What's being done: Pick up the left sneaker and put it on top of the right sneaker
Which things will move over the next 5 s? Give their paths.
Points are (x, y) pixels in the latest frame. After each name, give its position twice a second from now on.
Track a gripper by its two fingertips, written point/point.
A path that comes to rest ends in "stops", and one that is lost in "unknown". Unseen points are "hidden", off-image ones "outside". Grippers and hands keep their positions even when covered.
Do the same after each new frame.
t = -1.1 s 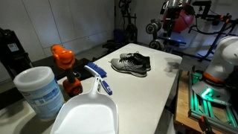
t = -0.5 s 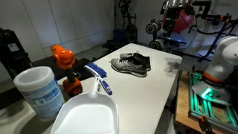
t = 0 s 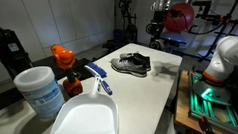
gray and black sneaker: (130, 67) (130, 67) (130, 67) (130, 67) (130, 67) (130, 67) (130, 67) (130, 67) (137, 55) (145, 40) (143, 43)
gripper: (157, 39)/(152, 41) (145, 51)/(140, 55) (140, 56)/(135, 60) (138, 60)/(136, 62) (138, 61)/(136, 63) (139, 61)/(135, 65) (137, 64)/(135, 66) (136, 65)/(135, 65) (143, 52)/(143, 52) (152, 36)/(152, 36) (147, 39)/(147, 40)

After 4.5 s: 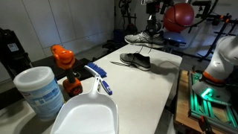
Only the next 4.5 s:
gray and black sneaker: (145, 39) (143, 43) (141, 47) (138, 50) (138, 51) stops
gripper: (152, 35)/(151, 36) (147, 40)/(146, 40) (143, 44)/(142, 44) (144, 46)/(143, 46) (143, 47)/(143, 48) (143, 49)/(142, 49) (145, 48)/(141, 50) (145, 45)/(139, 48) (146, 38)/(139, 40) (148, 29)/(142, 30)

